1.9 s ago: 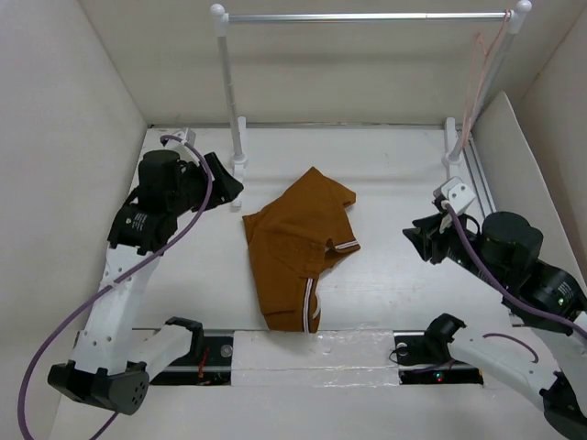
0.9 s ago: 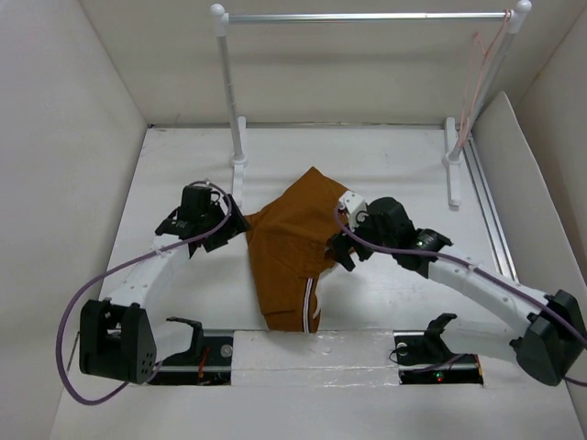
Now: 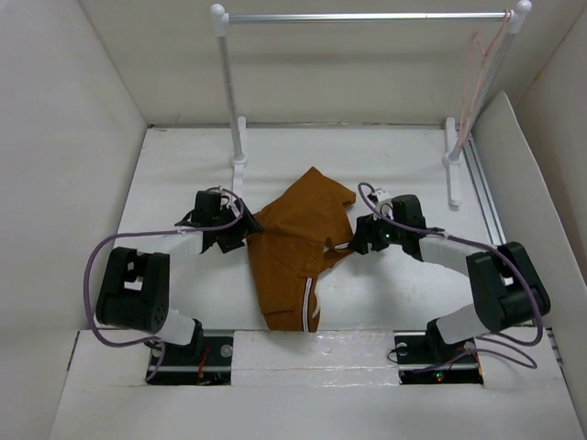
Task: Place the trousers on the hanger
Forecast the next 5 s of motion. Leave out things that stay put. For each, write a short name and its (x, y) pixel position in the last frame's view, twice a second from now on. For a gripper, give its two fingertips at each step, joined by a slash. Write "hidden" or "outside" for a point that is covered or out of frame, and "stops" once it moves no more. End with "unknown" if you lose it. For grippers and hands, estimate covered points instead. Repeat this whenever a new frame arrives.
brown trousers: (296, 243) (294, 243) (248, 171) (260, 210) (296, 229) (312, 237) (312, 236) (307, 249) (292, 265) (297, 269) (293, 266)
robot's left gripper: (243, 242)/(263, 229) (260, 228)/(262, 226) (173, 132)/(176, 130) (226, 141)/(233, 136) (240, 196)/(263, 183) (190, 231)/(216, 211) (212, 234)/(227, 222) (207, 180)/(209, 178) (186, 151)/(189, 149) (192, 170)/(210, 160) (264, 217)/(287, 217)
robot's right gripper: (348, 245)/(363, 240) (353, 233)/(353, 233) (355, 131)/(355, 131) (407, 137)/(407, 137) (444, 182)/(474, 188) (358, 287)/(376, 274) (347, 282)/(351, 279) (359, 315)/(359, 315) (382, 347)/(394, 327) (390, 237)/(419, 237) (389, 233)/(389, 233)

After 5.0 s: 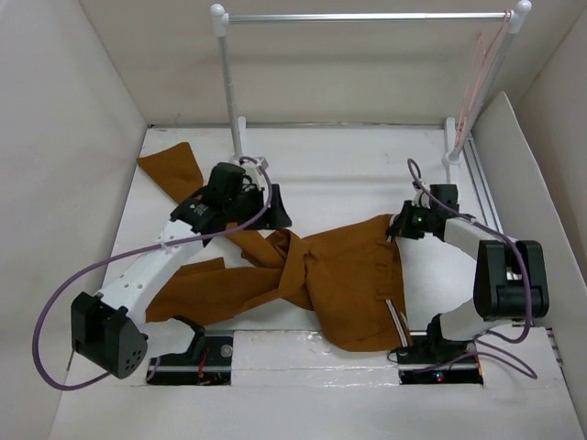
brown trousers: (293, 266) (310, 238) (312, 237) (312, 238) (312, 241) (315, 256) (316, 263) stops
robot's left gripper: (268, 221)/(290, 222) (315, 267)/(327, 269) (244, 210)/(267, 198) (178, 227)/(191, 203) (191, 210)/(194, 206) (182, 179)/(183, 177) (163, 195)/(176, 178) (162, 202)/(174, 188) (164, 197)/(166, 195) (148, 204)/(160, 189) (158, 210)/(160, 208)
robot's right gripper: (389, 231)/(389, 231) (413, 167)/(413, 167) (419, 176)/(442, 183) (343, 265)/(363, 255) (341, 293)/(352, 286) (362, 320)/(362, 320) (355, 296)/(360, 291) (354, 275)/(367, 265) (364, 258)/(378, 249) stops

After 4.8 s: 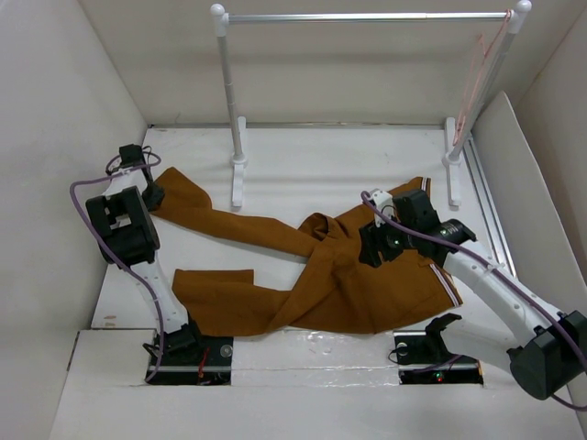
brown trousers: (314, 264) (313, 265) (312, 265) (311, 266) (314, 264) (316, 263) (320, 262) (335, 256) (337, 256) (330, 253) (326, 251)
robot's left gripper: (155, 210)/(158, 205) (164, 162)/(177, 153) (178, 175)/(190, 170) (170, 193)/(172, 192) (163, 153)/(165, 152) (136, 131)/(139, 129) (155, 170)/(158, 168) (179, 247)/(200, 227) (180, 256)/(196, 234) (176, 222)/(178, 219) (133, 198)/(136, 195)
robot's right gripper: (360, 259)/(373, 249) (359, 254)/(372, 245) (356, 250)/(370, 240) (364, 242)/(380, 233) (366, 231)/(383, 224) (408, 207)/(435, 214) (422, 210)/(422, 210) (464, 192)/(464, 192) (459, 197)/(459, 197) (456, 200)/(456, 200) (455, 201)/(455, 201)

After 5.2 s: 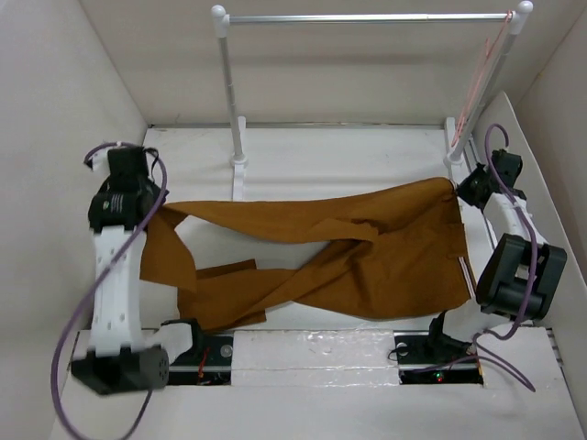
brown trousers: (329, 252) (339, 237) (339, 240) (338, 241) (338, 241) (338, 238) (334, 229) stops
robot's left gripper: (152, 200)/(154, 198) (156, 146)/(158, 144) (163, 226)/(169, 220) (139, 212)/(159, 186) (139, 242)/(154, 222) (149, 206)/(151, 204) (134, 171)/(145, 156) (207, 198)/(224, 186) (155, 150)/(173, 134) (148, 143)/(166, 126) (154, 156)/(172, 139)
robot's right gripper: (459, 192)/(459, 192) (463, 191)/(463, 191) (468, 199)/(468, 199) (472, 196)/(472, 196) (472, 200)/(472, 200) (475, 204)/(475, 204) (468, 178)/(482, 190) (418, 184)/(418, 184) (257, 303)/(258, 279) (229, 324)/(226, 302) (230, 333)/(228, 319)

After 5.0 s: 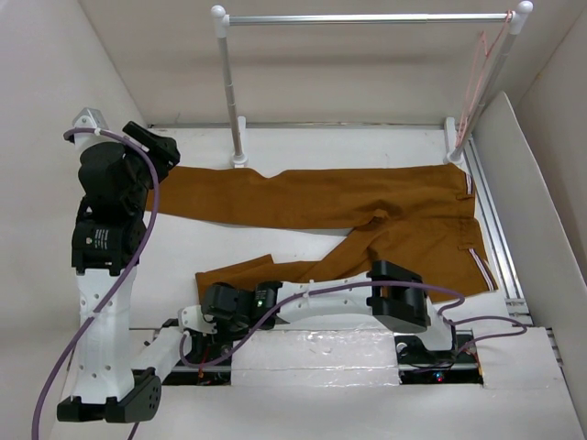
brown trousers: (334, 229) (334, 229) (335, 229) (345, 223) (349, 220) (338, 224) stops
robot's left gripper: (154, 156)/(172, 139) (157, 161)/(175, 145) (158, 160)/(176, 144) (199, 171)/(217, 162) (170, 157)/(191, 148) (169, 164)/(191, 155) (213, 202)/(228, 198) (280, 265)/(289, 268) (291, 277)/(308, 283) (298, 274)/(304, 276) (268, 260)/(271, 260)
robot's right gripper: (230, 333)/(228, 319) (233, 316)/(233, 304) (236, 307)/(236, 307) (342, 200)/(342, 200) (315, 239)/(315, 239) (280, 181)/(281, 179) (309, 181)/(310, 180) (368, 211)/(373, 207) (372, 224)/(380, 217) (372, 230)/(379, 223) (369, 235)/(376, 228)

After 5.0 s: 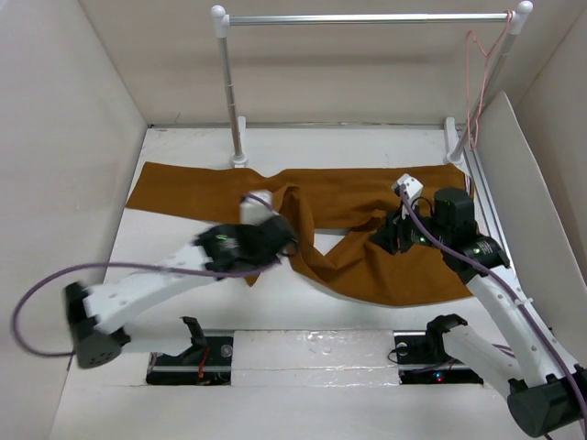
brown trousers: (336, 223) (299, 239) (305, 240) (301, 243) (301, 243) (301, 243) (301, 243) (305, 242) (311, 245) stops
robot's left gripper: (264, 253)/(267, 253) (96, 215)/(95, 212) (104, 236)/(106, 222) (209, 148)/(238, 130) (281, 192)/(305, 188) (280, 220)/(303, 220) (274, 218)/(297, 218) (279, 222)/(301, 222) (276, 223)/(297, 221) (189, 254)/(203, 238) (199, 272)/(209, 258)
robot's right gripper: (369, 237)/(376, 230) (373, 257)/(380, 250) (375, 262)/(386, 251) (395, 233)/(395, 233) (444, 251)/(463, 256) (483, 288)/(496, 304) (471, 295)/(479, 311) (480, 286)/(480, 286) (508, 274)/(508, 274) (488, 271)/(488, 271) (484, 262)/(484, 262)

